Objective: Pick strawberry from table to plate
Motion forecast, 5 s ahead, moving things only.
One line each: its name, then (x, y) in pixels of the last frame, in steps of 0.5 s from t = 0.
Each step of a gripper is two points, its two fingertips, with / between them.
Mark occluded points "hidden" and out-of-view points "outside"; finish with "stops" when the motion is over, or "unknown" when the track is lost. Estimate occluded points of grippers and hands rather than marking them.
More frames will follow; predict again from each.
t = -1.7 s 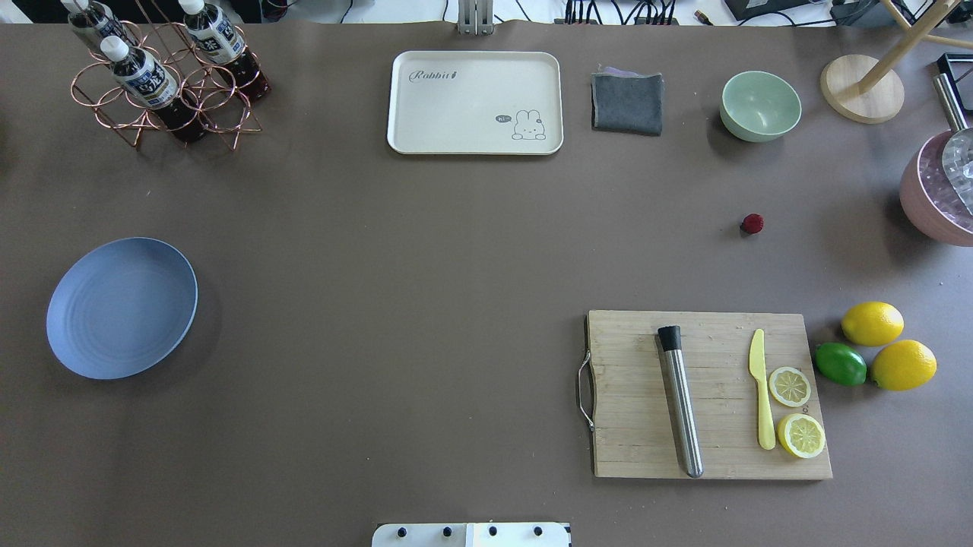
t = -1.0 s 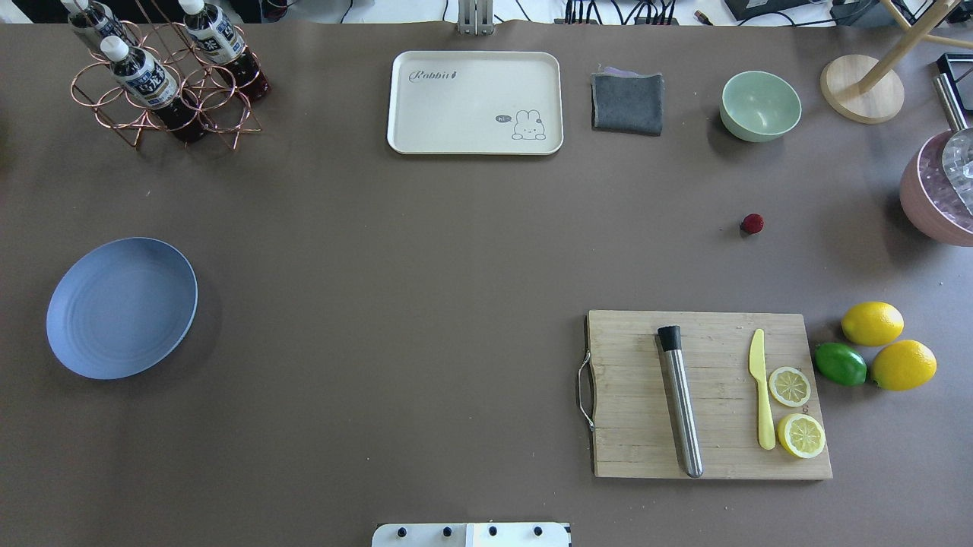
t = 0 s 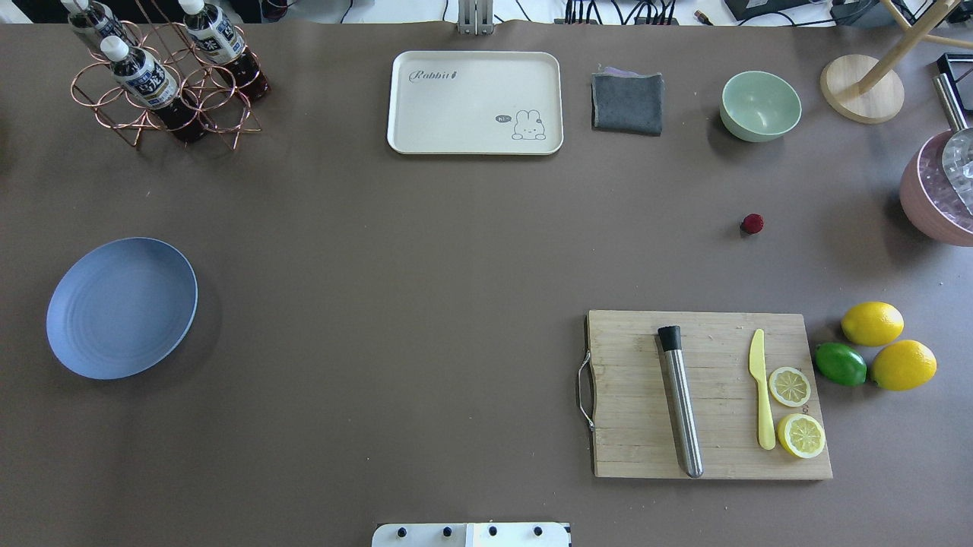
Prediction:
blue plate: (122, 307) (122, 307) (122, 307) (122, 307) (122, 307) (122, 307) (122, 307) (122, 307) (122, 307) (132, 308) (154, 300)
robot's left gripper: outside outside outside outside outside (7, 224)/(46, 237) (42, 267)/(78, 280) (51, 279)/(80, 292) (64, 285)/(80, 292) (71, 287)/(81, 291) (104, 273)/(106, 274)

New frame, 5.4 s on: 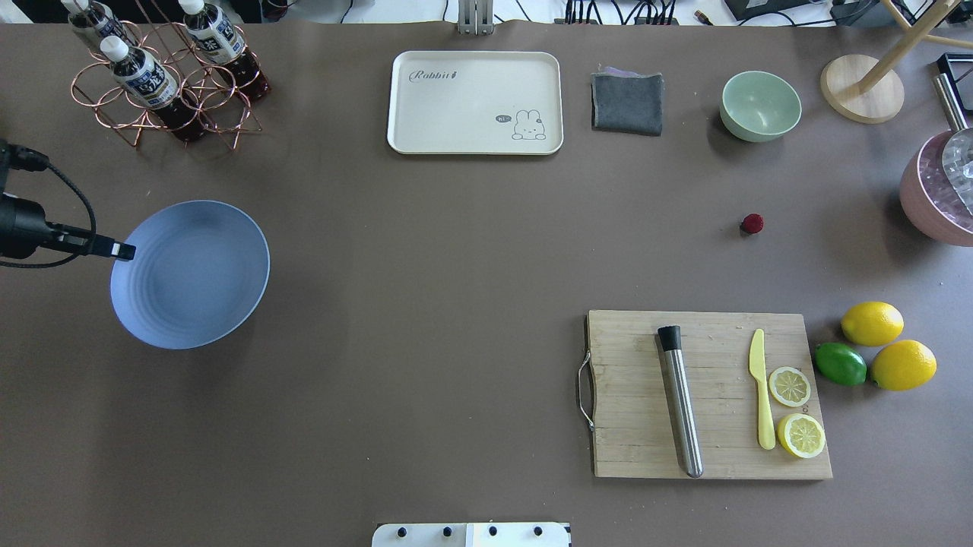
blue plate: (190, 275) (339, 239) (423, 261) (472, 278) (481, 281) stops
robot's left gripper: (165, 233)/(166, 233) (278, 217)/(280, 217) (366, 246)/(367, 246) (406, 259)/(408, 259) (407, 258)/(416, 260) (319, 245)/(364, 253) (183, 216)/(227, 230) (12, 182)/(53, 203) outside outside outside
robot's right gripper: outside outside outside outside outside outside (897, 212)/(951, 209) (768, 211)/(823, 214) (721, 210)/(770, 211) (723, 216)/(765, 217) (727, 218)/(751, 220)

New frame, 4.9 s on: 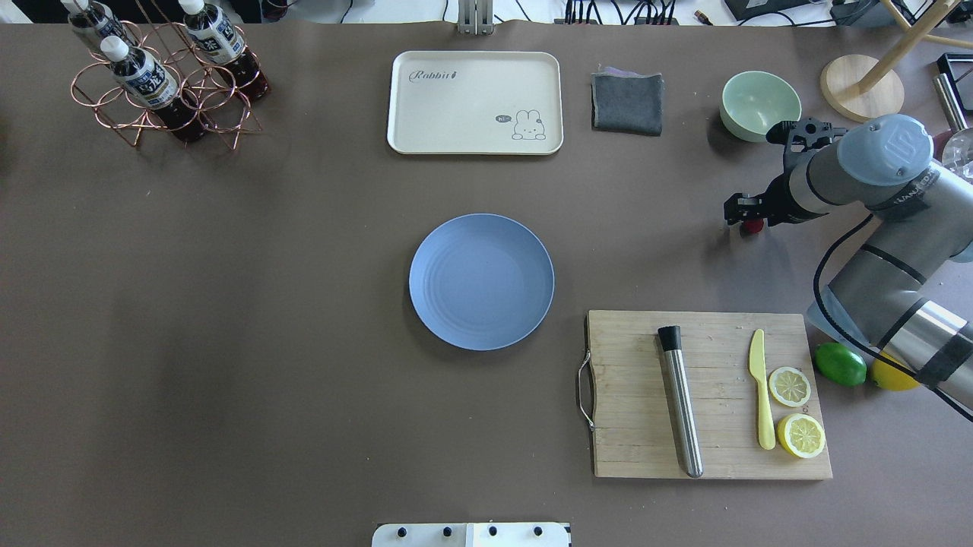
red strawberry: (753, 223) (710, 223) (667, 223) (631, 223) hidden hidden hidden hidden hidden (476, 278) (476, 278)
robot's right gripper: (726, 218)/(759, 220) (715, 213)/(732, 215) (681, 205)/(698, 209) (600, 225)/(618, 232) (509, 271)/(527, 279) (473, 272)/(490, 281) (468, 273)/(485, 282) (460, 249)/(502, 272) (520, 196)/(573, 222) (699, 170)/(758, 178) (933, 200)/outside

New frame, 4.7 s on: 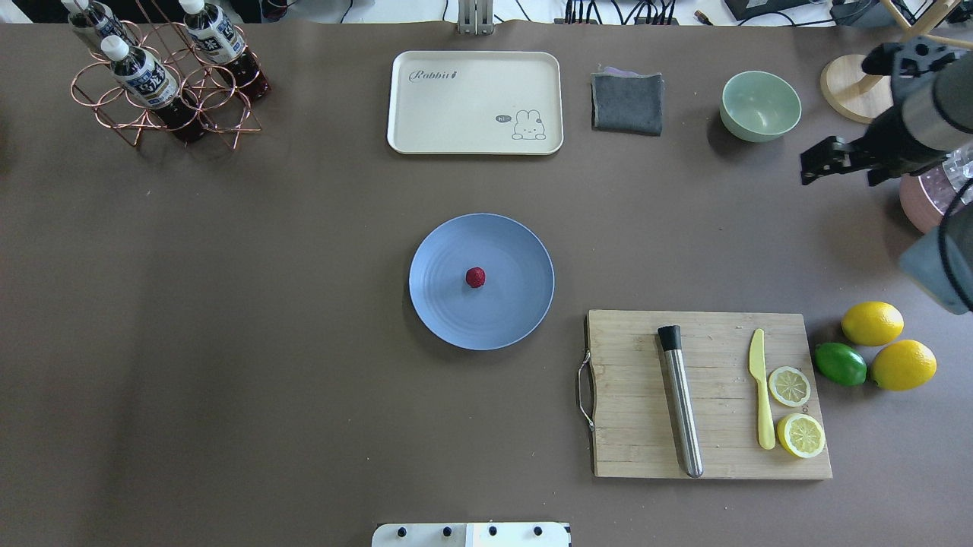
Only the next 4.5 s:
robot's right gripper: (800, 179)/(862, 179) outside outside outside outside stops

